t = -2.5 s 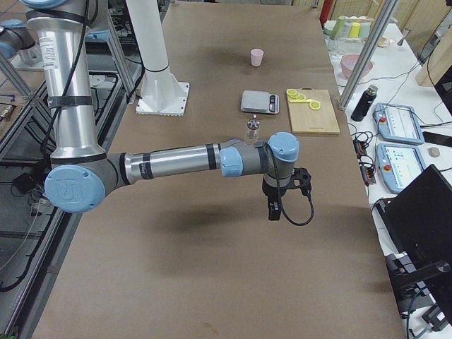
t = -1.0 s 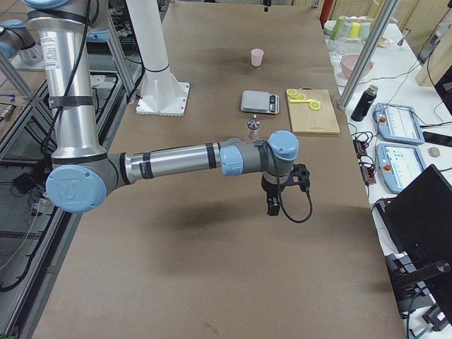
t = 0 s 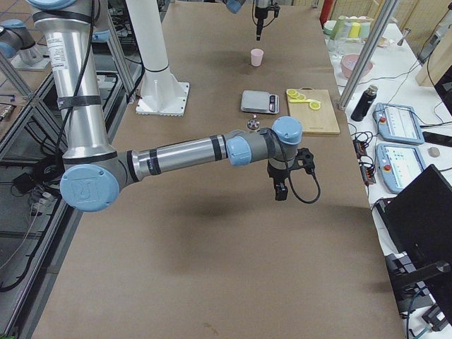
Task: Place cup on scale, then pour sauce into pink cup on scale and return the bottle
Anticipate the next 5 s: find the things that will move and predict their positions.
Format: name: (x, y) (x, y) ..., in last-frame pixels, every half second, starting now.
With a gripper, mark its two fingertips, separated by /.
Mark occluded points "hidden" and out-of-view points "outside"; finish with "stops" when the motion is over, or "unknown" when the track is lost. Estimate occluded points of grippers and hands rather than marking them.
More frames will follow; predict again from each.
pink plastic cup: (257, 57) (257, 57) (257, 57) (257, 57) (257, 57) (257, 57) (258, 58) (262, 59) (261, 67) (259, 76) (258, 81)
robot's left gripper: (257, 39)/(256, 45) (256, 46)/(254, 52) (257, 50)/(256, 55) (257, 52)/(256, 56) (257, 54)/(256, 58) (255, 57)/(254, 60) (255, 59)/(255, 59) (258, 60)/(258, 60) (257, 67)/(258, 67) (255, 76)/(255, 76) (255, 83)/(255, 84)
robot's right gripper: (272, 178)/(278, 199) (271, 180)/(276, 201) (270, 181)/(275, 202) (270, 181)/(275, 202) (270, 181)/(275, 202) (270, 182)/(275, 203) (270, 182)/(275, 203) (269, 182)/(274, 203) (268, 184)/(273, 205) stops

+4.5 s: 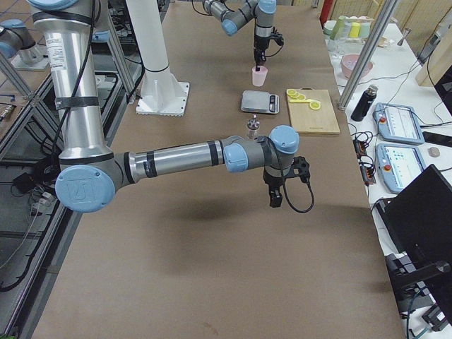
pink plastic cup: (259, 76) (258, 81) (257, 86) (256, 91) stops
robot's left gripper: (255, 76)/(255, 76) (255, 83)/(255, 83) (253, 87)/(253, 87) (252, 91)/(252, 91) (252, 92)/(253, 92) (252, 85)/(255, 91) (254, 67)/(257, 74) (261, 48)/(262, 54) (267, 36)/(266, 43) (268, 32)/(266, 39) (268, 32)/(267, 39)
robot's right gripper: (268, 184)/(272, 205) (267, 185)/(271, 206) (266, 185)/(271, 206) (266, 185)/(271, 206) (266, 185)/(271, 207) (266, 185)/(271, 206) (266, 178)/(272, 199) (257, 178)/(266, 198) (246, 169)/(257, 188) (242, 156)/(255, 172) (244, 147)/(257, 160)

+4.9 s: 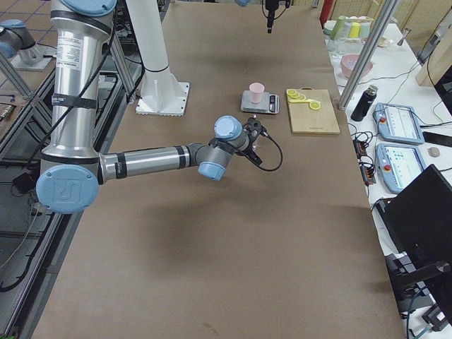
robot's right gripper: (243, 148)/(257, 162) (246, 141)/(258, 155) (240, 133)/(251, 148) (239, 142)/(252, 154) (240, 136)/(254, 147) (236, 128)/(249, 138) (233, 127)/(245, 137) (232, 129)/(245, 138) (234, 131)/(247, 140) (237, 130)/(250, 139) (242, 133)/(255, 142)

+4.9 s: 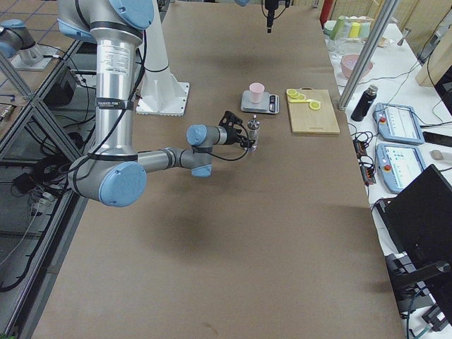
robot's right gripper: (242, 132)/(254, 142) (243, 132)/(256, 141) (243, 129)/(255, 139) (246, 132)/(257, 142) (248, 133)/(258, 143) (247, 130)/(257, 141) (247, 128)/(256, 138) (247, 129)/(257, 139) (249, 131)/(258, 141) stops

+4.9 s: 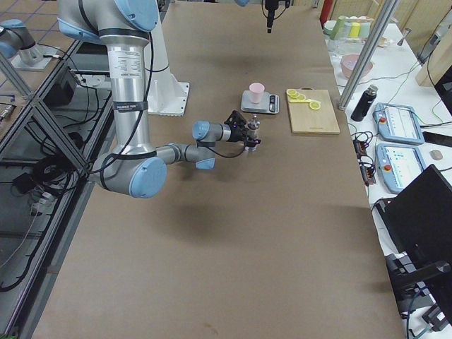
clear glass sauce bottle: (251, 135) (252, 135) (252, 135) (253, 134) (255, 135) (256, 132) (256, 124) (256, 116) (256, 110) (256, 104) (255, 99)
robot's left gripper: (268, 32)/(266, 39) (268, 32)/(266, 39) (268, 32)/(266, 39) (268, 32)/(266, 39) (268, 32)/(266, 39) (268, 32)/(266, 39) (268, 32)/(266, 39) (267, 32)/(266, 39) (267, 31)/(264, 38) (265, 28)/(261, 35) (263, 24)/(258, 31)
robot's right gripper: (251, 131)/(260, 142) (252, 132)/(260, 142) (253, 132)/(260, 141) (254, 132)/(261, 140) (256, 133)/(262, 141) (259, 132)/(266, 139) (259, 124)/(265, 130) (257, 120)/(264, 124) (257, 118)/(265, 119) (257, 110)/(264, 109) (256, 107)/(264, 104)

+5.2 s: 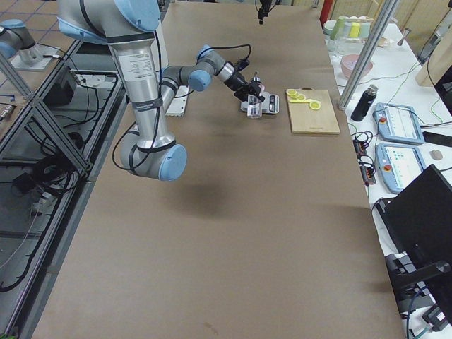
robot's right gripper: (256, 105)/(264, 102) (257, 104)/(265, 99) (261, 106)/(268, 101) (263, 106)/(271, 100) (265, 103)/(273, 97) (265, 102)/(272, 96) stops

